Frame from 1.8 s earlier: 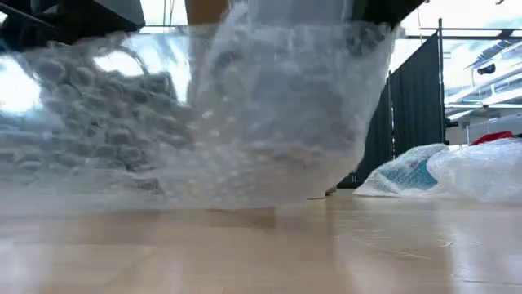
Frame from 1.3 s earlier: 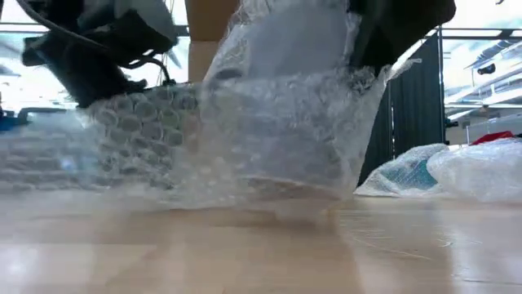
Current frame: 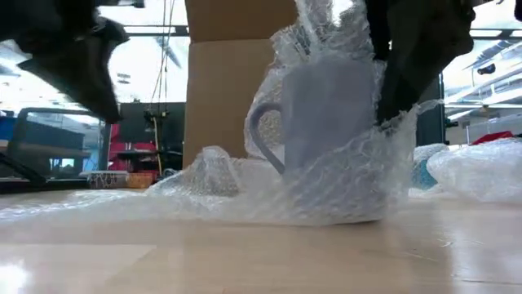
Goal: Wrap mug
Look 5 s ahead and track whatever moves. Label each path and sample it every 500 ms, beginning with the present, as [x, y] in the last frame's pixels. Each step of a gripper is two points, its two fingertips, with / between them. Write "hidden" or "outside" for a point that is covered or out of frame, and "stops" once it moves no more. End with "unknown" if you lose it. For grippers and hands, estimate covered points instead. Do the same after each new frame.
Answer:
gray mug: [321, 136] [313, 139] [304, 143] [298, 145] [301, 145] [303, 145] [305, 145] [305, 145] [309, 145] stops
clear bubble wrap sheet: [257, 159] [251, 160] [245, 161] [241, 162] [244, 162] [247, 162] [249, 163] [245, 171] stops
left gripper: [112, 123]/[118, 120] [144, 114]/[151, 109] [176, 105]/[184, 98] [201, 100]/[209, 92] [196, 108]/[204, 100] [192, 116]/[200, 108] [189, 127]/[197, 120] [177, 166]/[187, 157] [181, 151]/[191, 144] [179, 152]/[189, 145] [180, 148]/[190, 140]
right gripper: [369, 123]/[385, 135] [357, 112]/[373, 132] [345, 102]/[361, 128] [331, 90]/[347, 119] [304, 69]/[327, 84] [277, 49]/[306, 49] [285, 53]/[303, 57] [314, 110]/[330, 116] [316, 114]/[328, 119] [310, 81]/[318, 84] [328, 111]/[338, 113]

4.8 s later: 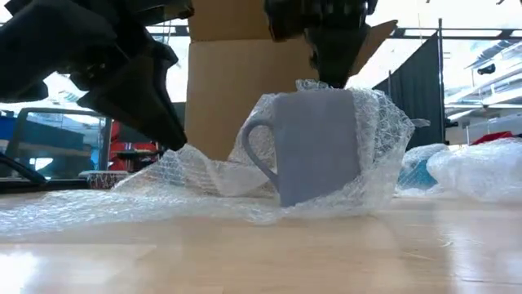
gray mug: [309, 145] [311, 145] [321, 141] [306, 132] [316, 152] [304, 151] [288, 152] [279, 153] stops
clear bubble wrap sheet: [246, 171] [246, 171] [217, 191] [200, 200] [192, 204] [183, 197] [177, 187] [174, 181] [174, 181] [174, 181] [175, 173]
left gripper: [176, 150]/[186, 143] [185, 145]/[195, 136] [172, 209]/[184, 205] [175, 207]/[187, 205] [157, 207]/[167, 206] [119, 88]/[129, 84] [88, 27]/[96, 23] outside outside outside outside
right gripper: [329, 95]/[338, 96] [326, 135]/[338, 137] [322, 131]/[334, 132] [298, 127]/[308, 131] [295, 137]/[306, 140] [289, 143]/[300, 146] [283, 146]/[293, 150] [268, 112]/[276, 115] outside outside outside

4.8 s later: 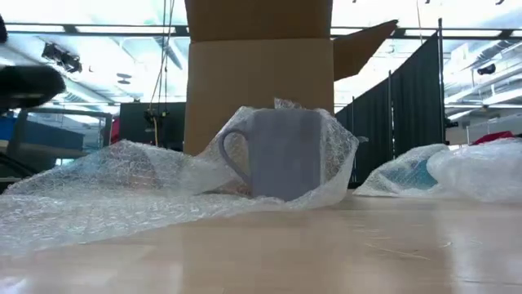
clear bubble wrap sheet: [174, 181] [177, 161] [179, 140] [206, 103] [225, 104] [237, 111] [244, 121] [248, 131] [238, 127] [223, 116] [219, 110]
left gripper: outside outside [95, 147]/[102, 140] [175, 57]/[182, 49] [233, 37]/[240, 26] [252, 51]/[258, 43] [258, 75]/[263, 70] [254, 86]/[259, 81] [260, 68]/[266, 60] [264, 37]/[270, 29] [251, 6]/[258, 2]
right gripper: outside outside outside outside [347, 39]/[356, 46] [357, 31]/[366, 38] [356, 35]/[365, 42] [323, 91]/[333, 97] [305, 97]/[313, 103] [290, 82]/[298, 88] [281, 81]/[291, 88]

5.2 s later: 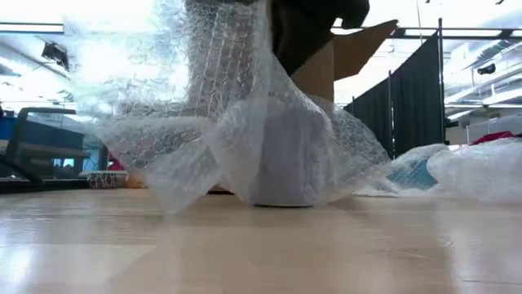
gray mug: [282, 154] [280, 154] [267, 154] [262, 154] stops
clear bubble wrap sheet: [217, 110] [208, 113] [201, 120] [199, 122] [196, 123] stops
left gripper: [246, 4]/[253, 0] [219, 15]/[227, 7] [211, 15]/[221, 6] [205, 21]/[214, 13] [203, 23]/[211, 15] [203, 24]/[210, 17] [205, 27]/[213, 19] [204, 32]/[211, 25] stops
right gripper: [272, 70]/[282, 78] [277, 75]/[291, 86] [285, 94]/[299, 100] [278, 98]/[294, 106] [253, 84]/[267, 91] [276, 52]/[284, 58] [311, 102]/[321, 108] [327, 118]/[337, 131] [331, 108]/[338, 119] [326, 106]/[332, 112] [314, 106]/[320, 112]

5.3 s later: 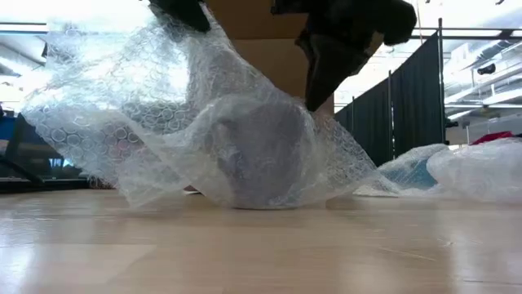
clear bubble wrap sheet: [192, 123] [194, 121] [194, 121] [184, 121] [173, 122] [170, 123] stops
left gripper: [204, 33]/[210, 27] [208, 26]/[215, 19] [210, 25]/[217, 18] [193, 13]/[202, 5] [174, 15]/[183, 7] outside outside outside [4, 72]/[16, 62] stops
right gripper: [307, 106]/[312, 112] [281, 76]/[289, 81] [314, 56]/[322, 60] [277, 89]/[286, 94] [262, 93]/[272, 98] [262, 94]/[272, 99] [264, 97]/[274, 102] stops

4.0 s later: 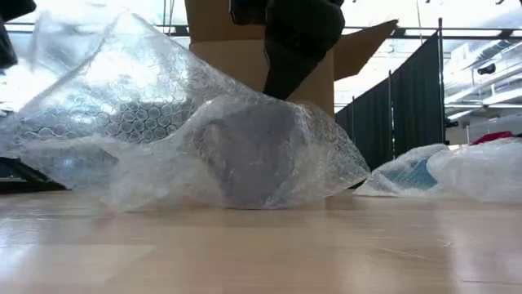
clear bubble wrap sheet: [169, 127] [168, 125] [166, 123] [166, 122] [167, 120] [202, 114] [218, 118] [231, 122] [229, 130] stops
left gripper: [4, 72]/[16, 62] [4, 73]/[15, 63] [3, 74]/[14, 65] [14, 79]/[25, 70] [42, 91]/[53, 82] [208, 10]/[216, 3] [233, 22]/[240, 16] [251, 36]/[258, 30] [241, 54]/[248, 48] outside outside
right gripper: [264, 97]/[275, 102] [265, 97]/[275, 102] [265, 97]/[275, 102] [262, 83]/[271, 88] [254, 48]/[260, 53] [265, 88]/[275, 93] [266, 87]/[276, 92] [263, 79]/[274, 84] [251, 42]/[259, 46] [237, 31]/[246, 35] [223, 37]/[235, 40]

